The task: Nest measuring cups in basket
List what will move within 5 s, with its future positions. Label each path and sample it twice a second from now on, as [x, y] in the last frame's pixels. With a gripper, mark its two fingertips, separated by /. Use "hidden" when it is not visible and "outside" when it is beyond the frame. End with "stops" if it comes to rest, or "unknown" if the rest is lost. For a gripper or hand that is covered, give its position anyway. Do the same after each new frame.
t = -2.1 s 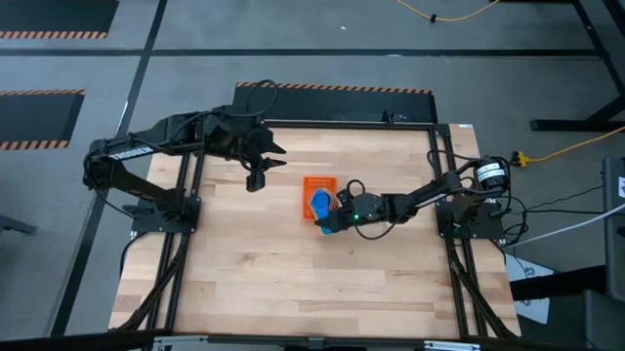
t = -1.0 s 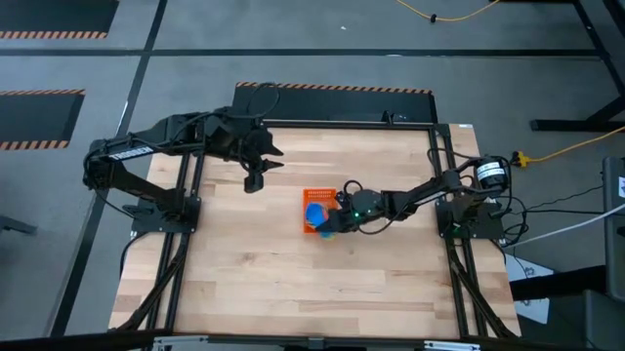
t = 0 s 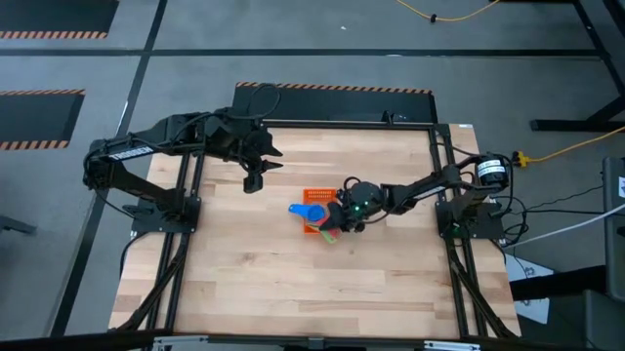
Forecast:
orange plastic basket: [320, 211] [325, 208] [329, 206] stops
blue measuring cup: [309, 212] [313, 209] [318, 206] [322, 204] stops
coral red measuring cup: [322, 219] [326, 217] [329, 215] [333, 213] stops
green measuring cup: [319, 220] [324, 217] [328, 215] stops
yellow measuring cup: [319, 218] [324, 216] [328, 213] stops
turquoise measuring cup: [319, 217] [324, 215] [328, 212] stops
robot's left gripper: [282, 155]/[282, 164] [281, 156]/[281, 165] [278, 159]/[279, 168] [278, 167]/[279, 176] [278, 169]/[278, 178] [292, 171]/[293, 179] [294, 182]/[295, 189] [294, 182]/[295, 189] [295, 181]/[297, 188] [296, 181]/[298, 188] [305, 176]/[308, 183]
robot's right gripper: [320, 229]/[324, 231] [321, 229]/[325, 232] [328, 224]/[332, 226] [340, 223]/[345, 224] [346, 218]/[352, 219] [359, 207]/[365, 205] [339, 207]/[344, 203] [337, 210]/[342, 206] [339, 203]/[343, 199] [341, 203]/[345, 199] [345, 206]/[349, 201]

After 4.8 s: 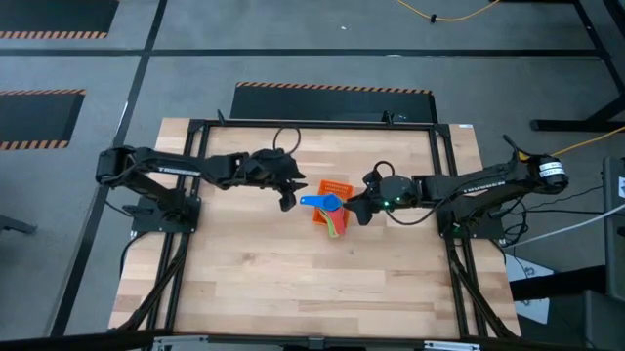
robot's left gripper: [306, 177]/[308, 184] [304, 181]/[306, 188] [306, 199]/[307, 205] [311, 216]/[312, 223] [313, 225]/[313, 233] [324, 230]/[324, 238] [318, 232]/[318, 239] [319, 223]/[319, 231] [325, 218]/[325, 226] [318, 211]/[319, 218] [317, 211]/[318, 218]

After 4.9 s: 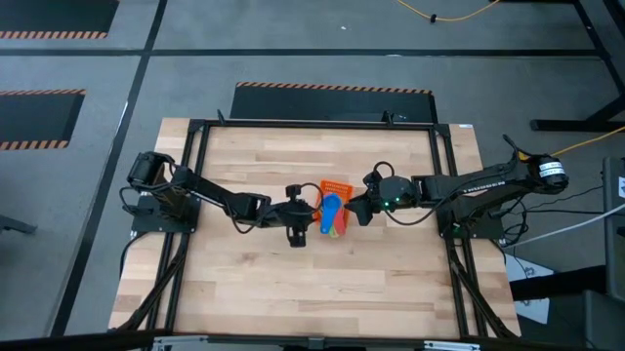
robot's left gripper: [317, 211]/[318, 218] [321, 214]/[322, 222] [330, 220]/[331, 228] [332, 207]/[332, 216] [287, 167]/[289, 176] [247, 160]/[249, 169] [233, 166]/[234, 174] [232, 173]/[234, 180] [239, 180]/[241, 186] [245, 188]/[246, 195] [246, 194]/[246, 202]
robot's right gripper: [345, 206]/[349, 201] [345, 206]/[349, 201] [344, 205]/[348, 201] [344, 205]/[348, 200] [367, 189]/[368, 184] [387, 188]/[386, 182] [398, 183]/[396, 177] stops

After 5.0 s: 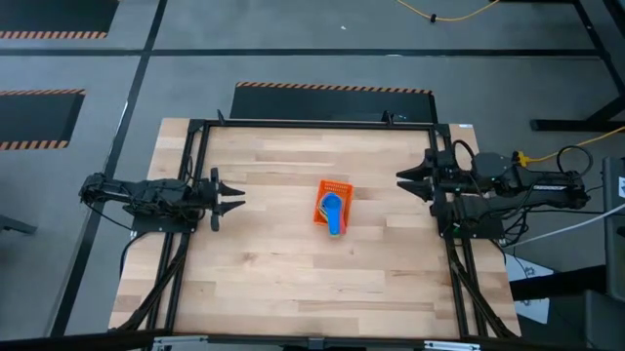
robot's right gripper: [397, 184]/[396, 176] [384, 190]/[385, 182] [383, 194]/[384, 186] [392, 192]/[392, 184] [397, 190]/[397, 182] [396, 183]/[399, 174] stops

